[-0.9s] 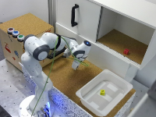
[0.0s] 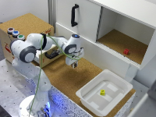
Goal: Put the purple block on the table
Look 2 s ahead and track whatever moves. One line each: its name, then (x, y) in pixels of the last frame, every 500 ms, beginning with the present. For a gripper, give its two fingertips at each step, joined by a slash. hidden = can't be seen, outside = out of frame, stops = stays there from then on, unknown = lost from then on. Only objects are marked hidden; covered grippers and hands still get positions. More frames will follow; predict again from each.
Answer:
purple block: (75, 65) (76, 68) (76, 69) (77, 70) (77, 71)
gripper: (74, 64)/(77, 63) (76, 67)/(78, 66) (76, 69)/(79, 67) (75, 68)/(81, 63) (75, 63)/(78, 58)

